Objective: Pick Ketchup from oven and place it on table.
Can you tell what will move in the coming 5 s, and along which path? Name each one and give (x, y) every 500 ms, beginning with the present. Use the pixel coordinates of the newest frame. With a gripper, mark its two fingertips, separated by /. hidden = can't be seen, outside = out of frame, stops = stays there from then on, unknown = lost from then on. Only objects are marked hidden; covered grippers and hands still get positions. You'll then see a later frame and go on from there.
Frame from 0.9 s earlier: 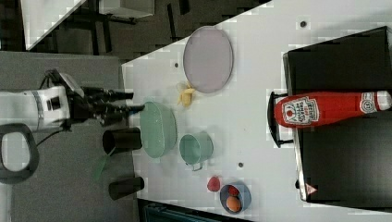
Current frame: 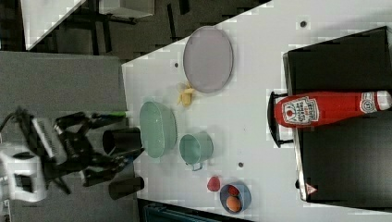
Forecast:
red plush ketchup bottle: (328, 109) (328, 109) (331, 109) (338, 109) (346, 109) (329, 107) (269, 101) (209, 95) (213, 107) (219, 120) (231, 124)
black robot gripper: (125, 115)/(144, 150) (214, 109)/(230, 152) (274, 104)/(286, 149) (291, 100)/(298, 139) (307, 96)/(311, 129) (298, 93)/(298, 123) (243, 90)/(241, 122) (188, 88)/(185, 121) (195, 103)/(196, 129) (205, 119)/(211, 136) (218, 124)/(227, 138)

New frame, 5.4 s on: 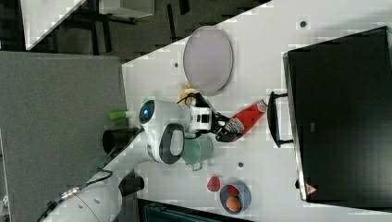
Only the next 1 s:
black robot gripper: (233, 120)/(243, 135) (190, 104)/(203, 122) (147, 89)/(164, 108)

